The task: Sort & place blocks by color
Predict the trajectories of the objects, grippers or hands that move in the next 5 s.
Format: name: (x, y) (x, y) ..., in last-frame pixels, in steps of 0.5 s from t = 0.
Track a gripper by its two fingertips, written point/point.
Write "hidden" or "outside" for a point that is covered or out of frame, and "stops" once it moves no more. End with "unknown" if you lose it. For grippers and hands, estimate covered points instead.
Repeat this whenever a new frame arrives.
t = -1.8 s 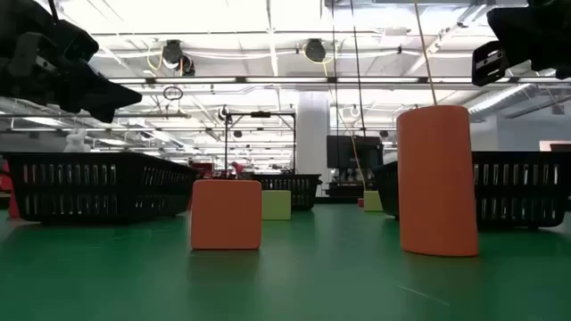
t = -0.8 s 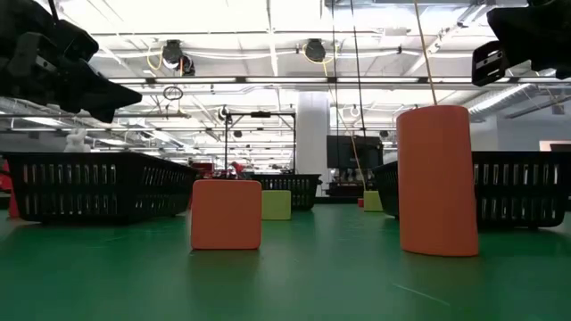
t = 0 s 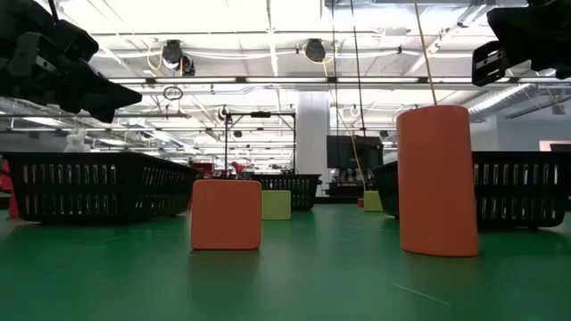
robot's left gripper: (141, 99)/(140, 98) (144, 79)/(143, 78) (145, 56)/(144, 55) (152, 65)/(148, 57) (169, 78)/(171, 62) (200, 77)/(208, 69) (205, 104)/(213, 100) (185, 139)/(194, 139) (179, 166)/(188, 166) (179, 187)/(188, 188) (179, 188)/(188, 188)
robot's right gripper: (493, 22)/(493, 22) (494, 20)/(494, 20) (494, 20)/(494, 20) (473, 33)/(472, 34) (429, 46)/(423, 61) (370, 72)/(377, 76) (348, 100)/(357, 100) (346, 94)/(355, 93) stops

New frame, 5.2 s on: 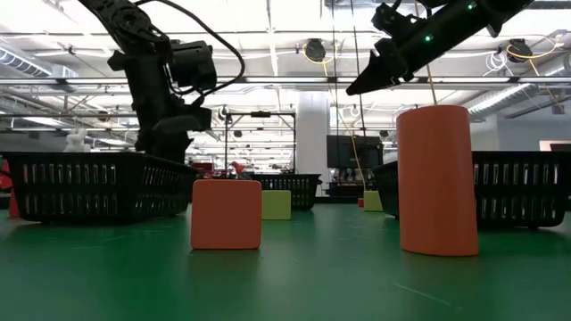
small red block: hidden hidden hidden hidden (236, 141) (258, 128) (276, 136) (279, 148) (279, 152) (279, 154) (281, 168)
robot's left gripper: (175, 189)/(182, 189) (176, 189)/(183, 189) (174, 210)/(181, 213) (179, 203)/(184, 205) (234, 157)/(238, 156) (267, 127)/(271, 124) (285, 139)/(289, 136) (285, 155)/(289, 153) stops

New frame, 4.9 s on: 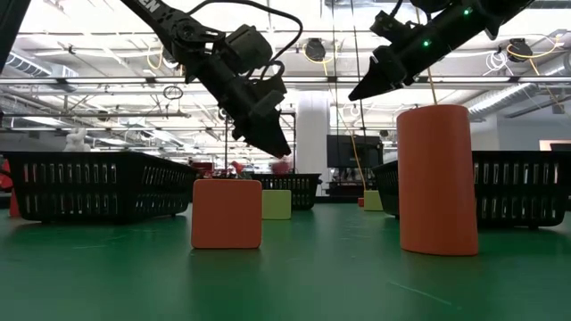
green cube: (374, 201) (374, 201) (374, 201) (374, 201) (374, 201) (374, 201) (374, 201) (374, 201) (372, 201) (370, 177) (396, 130)
robot's left gripper: (283, 156)/(290, 154) (273, 130)/(283, 123) (247, 118)/(253, 109) (230, 113)/(232, 101) (226, 113)/(225, 103) (224, 113)/(222, 102) (225, 112)/(223, 101) (225, 111)/(224, 100) (225, 111)/(224, 99) (225, 112)/(224, 101) (227, 111)/(229, 100)
robot's right gripper: (349, 100)/(359, 98) (349, 100)/(359, 98) (352, 106)/(362, 104) (360, 134)/(367, 132) (351, 149)/(356, 147) (358, 166)/(361, 164) (367, 191)/(370, 187) (368, 202)/(371, 197) (369, 202)/(370, 199) (368, 198)/(369, 195) (393, 117)/(388, 120)

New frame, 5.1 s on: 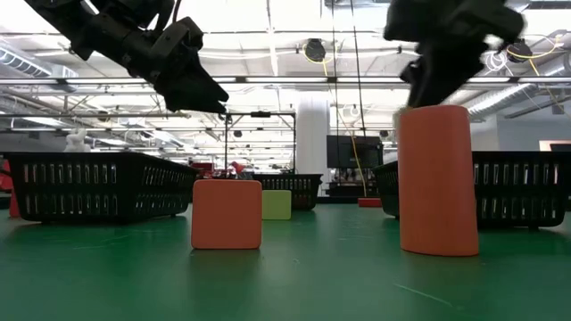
robot's left gripper: (227, 110)/(229, 99) (215, 120)/(219, 107) (169, 117)/(181, 103) (103, 140)/(123, 135) (51, 163)/(73, 164) (42, 190)/(65, 189) (40, 188)/(63, 188) (40, 197)/(62, 198) (79, 192)/(100, 197) (120, 174)/(139, 176) (124, 178)/(148, 179)
robot's right gripper: (412, 126)/(405, 129) (431, 149)/(417, 149) (357, 79)/(353, 78) (353, 70)/(358, 65) (354, 71)/(358, 66) (356, 73)/(360, 69) stops

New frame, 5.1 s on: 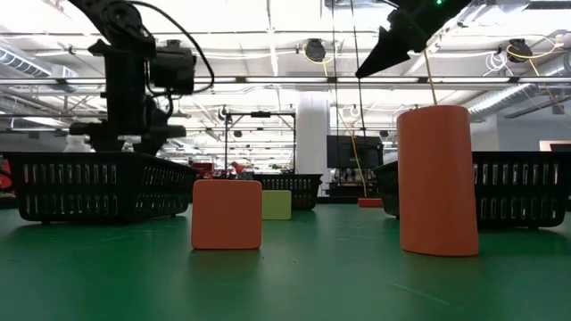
long red block: hidden hidden hidden (227, 148) (275, 145) hidden hidden hidden hidden hidden hidden
robot's left gripper: (120, 183)/(144, 185) (122, 203)/(144, 208) (142, 196)/(152, 199) (254, 127)/(261, 124) (282, 151)/(289, 149) (265, 148)/(284, 143) (230, 163)/(243, 162) (225, 170)/(235, 167) (227, 166)/(236, 164) (234, 183)/(238, 183) (232, 193)/(234, 195)
robot's right gripper: (357, 78)/(362, 73) (357, 78)/(362, 73) (356, 80)/(362, 75) (356, 82)/(363, 76) (356, 82)/(363, 77) (358, 84)/(365, 79) (355, 82)/(363, 77) (351, 81)/(360, 76) (344, 79)/(353, 76) (346, 82)/(354, 77) (349, 85)/(356, 81)

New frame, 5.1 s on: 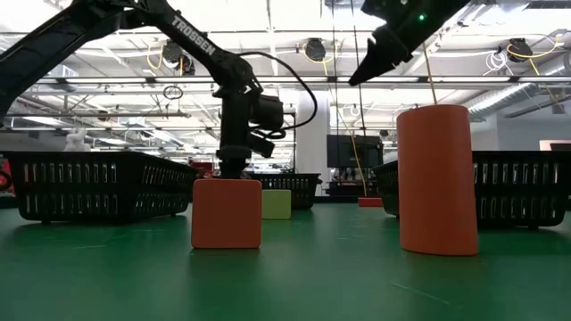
red rectangular block: hidden hidden hidden hidden (264, 140) (280, 139) hidden hidden hidden hidden hidden
robot's left gripper: (231, 195)/(232, 197) (235, 200)/(236, 203) (227, 203)/(227, 203) (227, 172)/(228, 172) (258, 149)/(259, 149) (275, 147)/(278, 147) (259, 140)/(264, 139) (272, 105)/(277, 99) (245, 93)/(246, 83) (218, 103)/(216, 93) (209, 106)/(207, 96)
robot's right gripper: (349, 86)/(357, 81) (351, 88)/(358, 83) (352, 89)/(359, 84) (353, 90)/(360, 86) (354, 91)/(361, 86) (354, 91)/(361, 87) (356, 94)/(363, 88) (366, 120)/(374, 113) (367, 139)/(375, 135) (365, 180)/(369, 172) (368, 187)/(372, 180)

